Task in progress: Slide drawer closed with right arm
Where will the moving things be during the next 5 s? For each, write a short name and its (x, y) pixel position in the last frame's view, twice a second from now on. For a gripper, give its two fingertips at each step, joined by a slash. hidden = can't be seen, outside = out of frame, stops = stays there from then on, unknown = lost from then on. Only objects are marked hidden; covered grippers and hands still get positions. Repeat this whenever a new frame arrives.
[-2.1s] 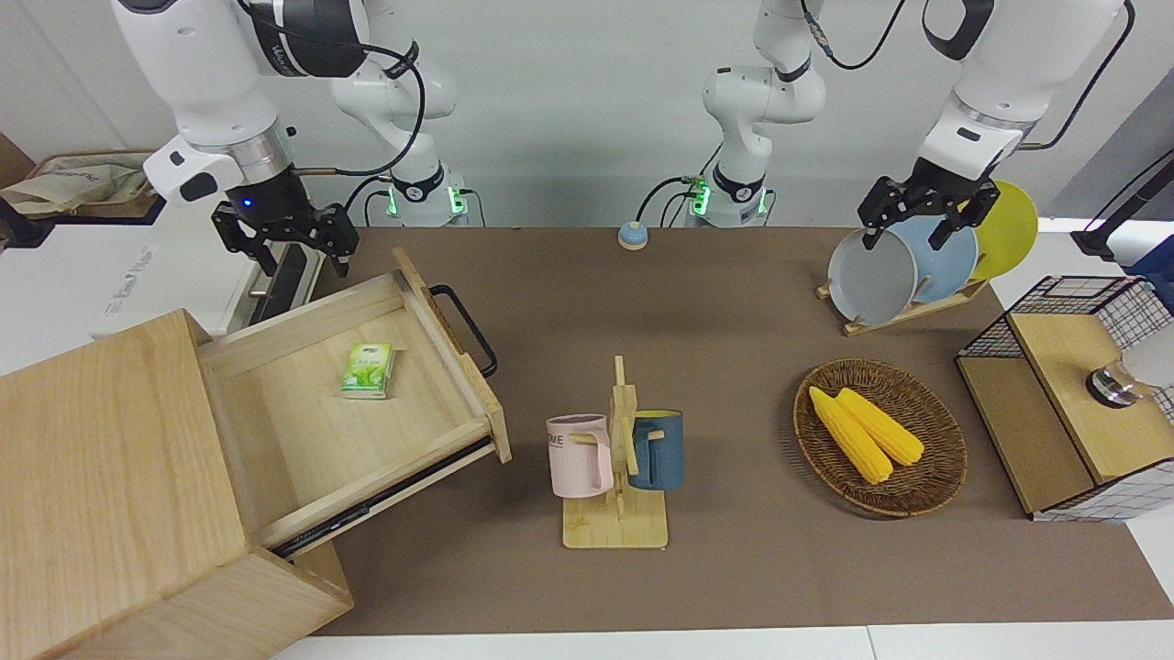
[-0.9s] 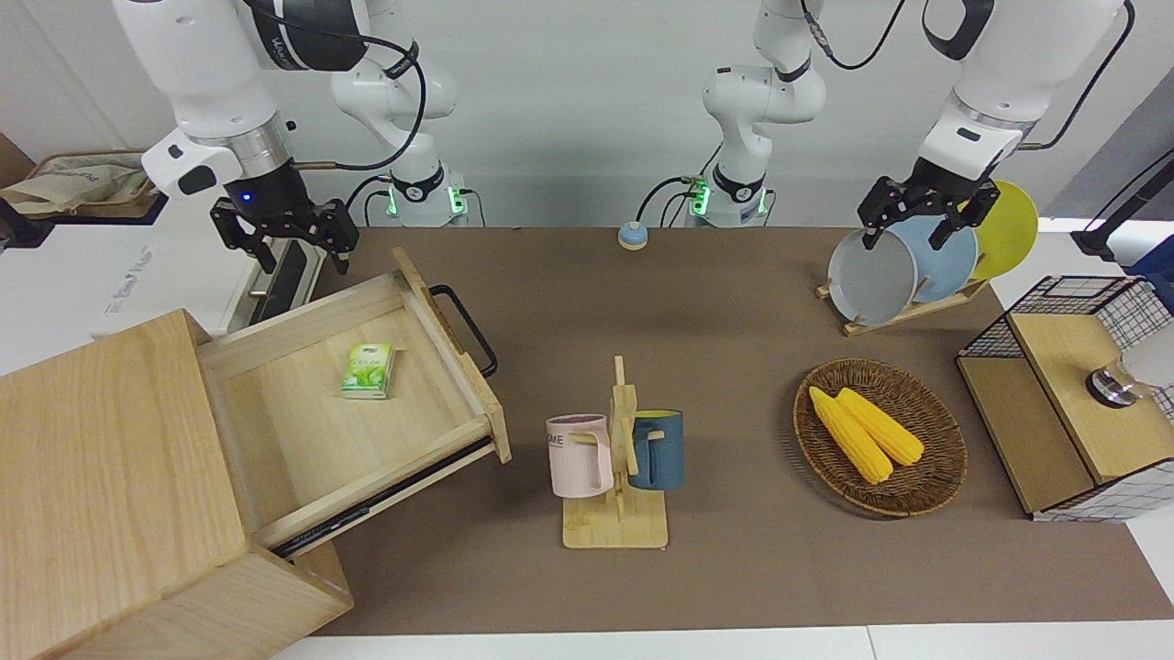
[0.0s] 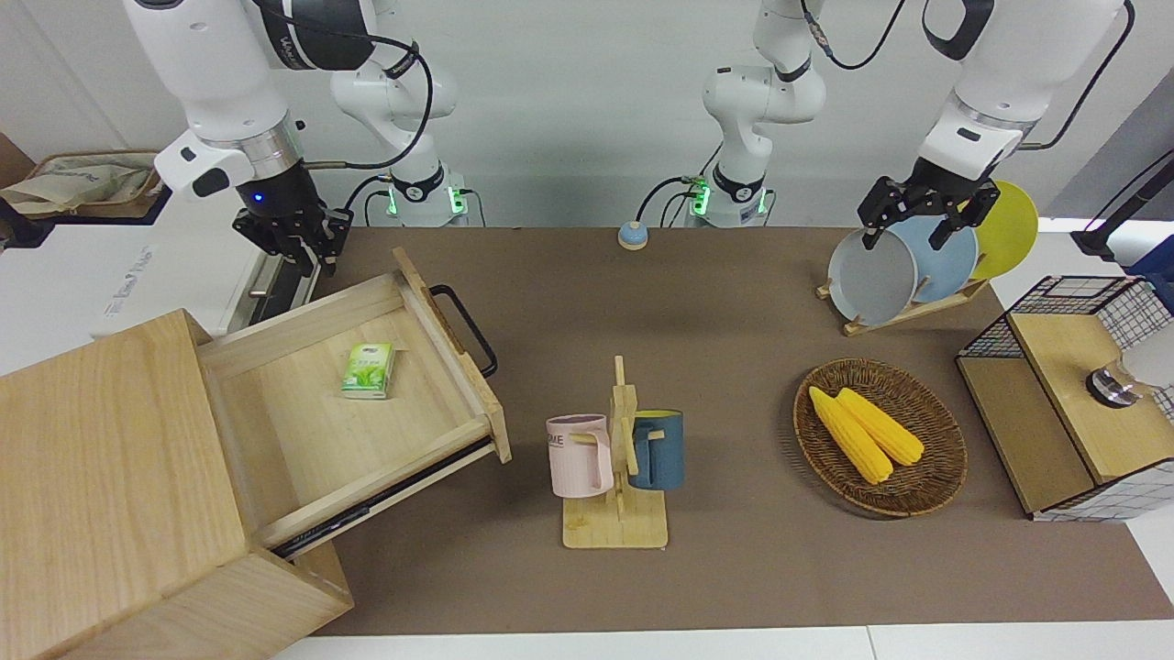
wooden drawer with black handle: (352, 398) (352, 398) (352, 398) (352, 398) (352, 398) (352, 398) (352, 398) (352, 398) (340, 404) (313, 416) (282, 430)
small green packet: (369, 370) (369, 370) (369, 370) (369, 370) (369, 370) (369, 370) (369, 370) (369, 370) (355, 376) (328, 388) (298, 401)
left gripper: (303, 271)/(330, 273) (334, 255)/(351, 256) (365, 238)/(372, 238) (431, 250)/(437, 250) (491, 266)/(496, 266) (511, 308)/(517, 307) (519, 332)/(524, 331) (509, 351)/(515, 349) (486, 371)/(492, 369) (456, 384)/(461, 383) (423, 396)/(429, 394)

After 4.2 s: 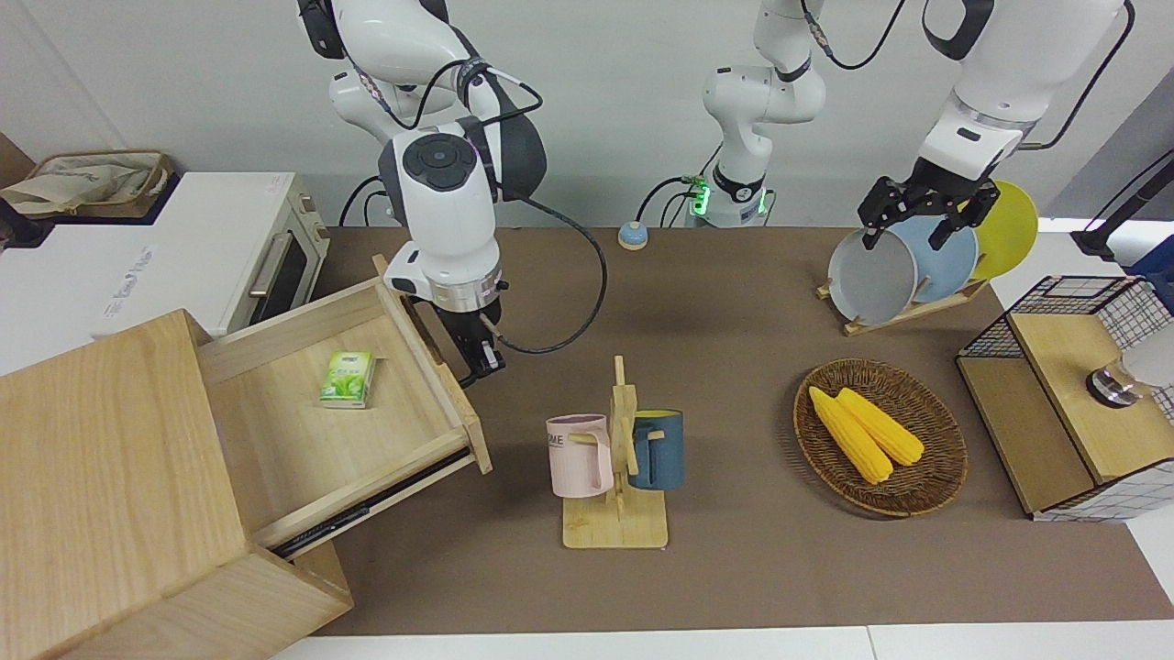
wooden drawer with black handle: (332, 407) (301, 421) (270, 436) (237, 451) (192, 473) (157, 489) (143, 495) stops
small green packet: (347, 379) (316, 393) (285, 407) (257, 420) hidden hidden hidden hidden hidden hidden hidden
left gripper: (475, 378)/(481, 376) (443, 389)/(448, 387) (410, 400)/(416, 398) (377, 411)/(383, 409) (344, 414)/(350, 412) (310, 415)/(315, 414) (292, 416)/(298, 414) (296, 416)/(301, 414) (328, 400)/(334, 398) (371, 360)/(376, 359) (374, 321)/(384, 321)

